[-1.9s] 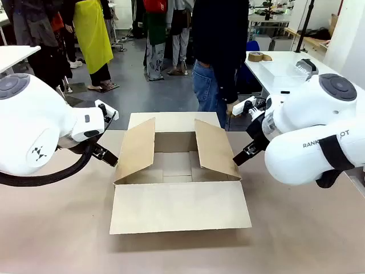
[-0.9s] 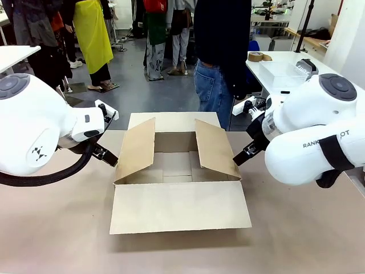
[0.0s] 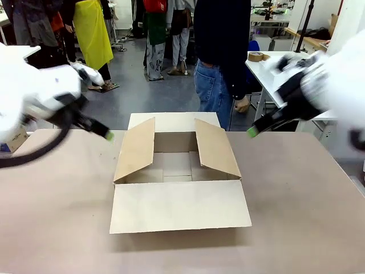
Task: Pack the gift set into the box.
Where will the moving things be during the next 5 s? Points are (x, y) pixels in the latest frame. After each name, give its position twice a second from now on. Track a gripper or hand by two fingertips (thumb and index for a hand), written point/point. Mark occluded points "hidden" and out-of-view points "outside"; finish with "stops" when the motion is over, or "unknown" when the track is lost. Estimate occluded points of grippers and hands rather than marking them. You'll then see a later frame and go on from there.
white marker with black cap: hidden (293, 92) (293, 92) (299, 73) (284, 75) (281, 82) stops
dark pen: hidden (328, 94) (328, 94) (328, 94) (328, 94) (328, 94) (328, 94) (313, 77) (282, 75) (283, 83) (283, 84)
hand on the left: (247, 106)/(243, 112) (273, 86)/(266, 90) (293, 90)/(297, 92) (303, 72)/(309, 71) (289, 74)/(293, 74) (299, 68)/(306, 68) (326, 88)/(334, 92) (314, 76)/(320, 76) (291, 72)/(297, 72) (302, 69)/(308, 70) (319, 78)/(330, 79)
robot's left gripper: (108, 136)/(89, 127) (7, 96)/(10, 106) outside outside (69, 116)/(63, 127) (95, 113)/(80, 121) (161, 135)/(134, 131) (156, 132)/(128, 129) (167, 147)/(135, 143) (167, 143)/(137, 140) (154, 145)/(126, 141)
robot's right gripper: (275, 126)/(254, 132) outside outside outside (322, 136)/(303, 119) (349, 131)/(332, 111) (344, 131)/(327, 111) stops

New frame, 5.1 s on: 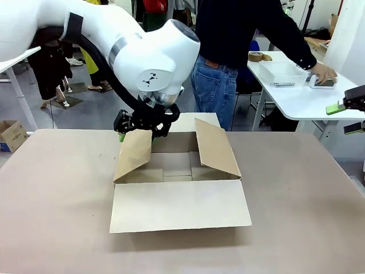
white digital clock: (323, 82) (317, 53) (293, 70) (283, 77) (283, 77) hidden hidden hidden hidden hidden hidden
hand on the left: (323, 81)/(335, 81) (322, 50)/(328, 46) (297, 66)/(302, 65) (296, 64)/(301, 65) (309, 52)/(315, 52) outside outside outside outside outside outside
robot's left gripper: (151, 143)/(122, 139) (128, 129)/(96, 128) (95, 137)/(62, 142) stops
robot's right gripper: (344, 131)/(327, 111) (344, 131)/(327, 111) (344, 131)/(327, 112) (344, 131)/(327, 111) (306, 126)/(287, 113) (240, 129)/(217, 129) (231, 138)/(204, 149) (215, 136)/(188, 147) (234, 129)/(208, 141) (247, 124)/(219, 135) (274, 130)/(243, 136)

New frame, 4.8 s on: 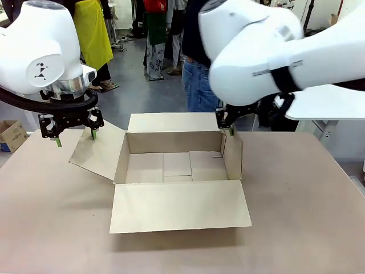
white plastic basket: hidden (252, 59) (242, 70) (227, 78) (202, 83) (183, 119) (176, 153) (176, 160) stops
white marker with black cap: hidden hidden hidden hidden (160, 85) (150, 121) (143, 157) (144, 166) stops
dark pen: hidden hidden hidden hidden (157, 86) (146, 123) (140, 160) (140, 168) stops
white digital clock: hidden (246, 59) (228, 67) (208, 73) (182, 75) (161, 113) (154, 151) (153, 160) stops
grey pouch with black zipper: hidden (260, 53) (248, 64) (232, 72) (210, 77) (193, 112) (186, 150) (185, 159) stops
hand on the left: outside (236, 54)/(240, 60) (216, 61)/(218, 68) (193, 64)/(193, 72) (167, 64)/(161, 71) (144, 99)/(134, 107) (137, 138)/(126, 147) (164, 98)/(161, 105) outside outside outside
hand on the right: outside (263, 41)/(270, 42) (258, 54)/(264, 56) (249, 64)/(256, 67) (237, 69)/(244, 75) (224, 102)/(231, 108) (212, 135)/(224, 144) (204, 93)/(203, 103) (224, 126)/(229, 128) (222, 126)/(227, 130) (232, 118)/(243, 125)
robot's left gripper: (93, 138)/(61, 144) (93, 138)/(61, 144) (93, 138)/(61, 144) (93, 138)/(61, 144) (93, 138)/(61, 144) (93, 138)/(61, 144) (93, 138)/(61, 144) (93, 138)/(61, 144) (93, 138)/(61, 144) (70, 112)/(38, 127) (19, 111)/(14, 144)
robot's right gripper: (262, 124)/(232, 132) (285, 140)/(254, 141) (282, 147)/(253, 145) (283, 146)/(254, 144) (283, 146)/(254, 144) (283, 146)/(254, 144) (283, 146)/(254, 144) (284, 146)/(254, 144) (284, 146)/(254, 144) (315, 130)/(288, 116) outside

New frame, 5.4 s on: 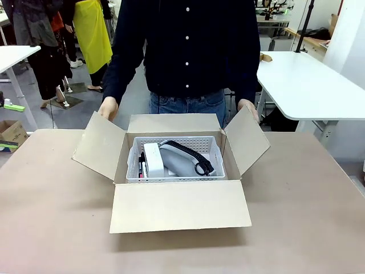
hand on the left: (111, 119)/(105, 124) (127, 133)/(127, 138) (121, 164)/(121, 175) (122, 168)/(116, 184) (137, 152)/(121, 167) (152, 132)/(133, 140) (155, 132)/(136, 141) stops
hand on the right: (240, 111)/(255, 122) (220, 125)/(225, 133) (214, 134)/(226, 137) (199, 133)/(212, 134) (176, 131)/(186, 132) (198, 143)/(212, 152) (200, 140)/(214, 153) (198, 133)/(213, 146) stops
robot's left gripper: (24, 112)/(17, 144) (22, 111)/(14, 144) (22, 111)/(14, 144) (22, 111)/(14, 144) (22, 111)/(14, 144) (22, 111)/(14, 144) (47, 108)/(41, 137) (114, 114)/(112, 129) (117, 100)/(116, 116) (124, 125)/(130, 133) (125, 127)/(131, 131)
robot's right gripper: outside outside outside outside outside outside (358, 148)/(349, 116) (257, 145)/(246, 124) (247, 147)/(238, 136) (245, 148)/(236, 138) (242, 148)/(234, 140)

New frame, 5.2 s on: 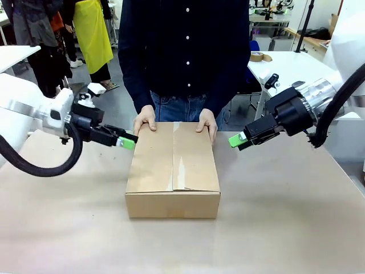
roll of brown tape: (256, 56) (256, 56) (256, 56) (256, 56) (256, 56) (256, 56) (256, 56) (256, 56) (259, 55) (246, 55) (221, 55)
hand on the left: (154, 130)/(136, 138) (154, 130)/(136, 138) (154, 130)/(136, 138) (154, 130)/(136, 138) (154, 130)/(136, 138) (154, 130)/(136, 138) (157, 122)/(146, 128) (191, 117)/(185, 121) (221, 106)/(217, 111) (221, 81)/(220, 88) (212, 54)/(216, 63)
hand on the right: (198, 131)/(212, 143) (198, 131)/(212, 143) (198, 131)/(212, 143) (198, 131)/(212, 143) (198, 131)/(212, 142) (199, 131)/(213, 142) (200, 123)/(209, 130) (239, 86)/(244, 86) (260, 56)/(266, 54) (246, 50)/(252, 53) (228, 49)/(234, 60)
robot's left gripper: (132, 146)/(137, 140) (150, 145)/(152, 130) (153, 146)/(154, 133) (152, 156)/(155, 138) (145, 168)/(150, 145) (146, 173)/(151, 151) (153, 168)/(155, 149) stops
robot's right gripper: (239, 148)/(230, 143) (213, 134)/(204, 140) (202, 128)/(195, 140) (186, 126)/(190, 146) (187, 148)/(192, 166) (190, 147)/(194, 163) stops

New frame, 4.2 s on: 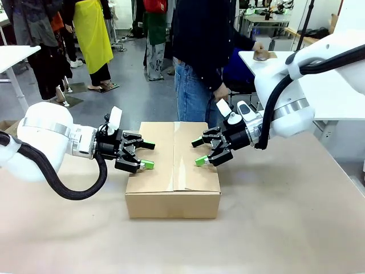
roll of brown tape: (261, 55) (236, 55) (208, 55) (184, 59) (185, 77) (183, 101) (182, 108) (182, 108) (181, 108) (178, 109) (176, 109)
hand on the left: (227, 97)/(223, 103) (217, 70)/(218, 78) (198, 52)/(199, 60) (172, 59)/(168, 65) (179, 105)/(173, 112) (176, 177)/(171, 181) (174, 201)/(168, 205) (181, 202)/(169, 211) (194, 195)/(178, 209) (196, 173)/(180, 198) (195, 145)/(182, 174)
hand on the right: (257, 50)/(263, 49) (239, 49)/(245, 56) (212, 45)/(219, 57) (181, 43)/(190, 55) (183, 65)/(192, 78) (183, 94)/(191, 106) (181, 104)/(190, 114) (181, 105)/(190, 115) (180, 105)/(189, 115) (177, 106)/(186, 116) (175, 108)/(183, 117)

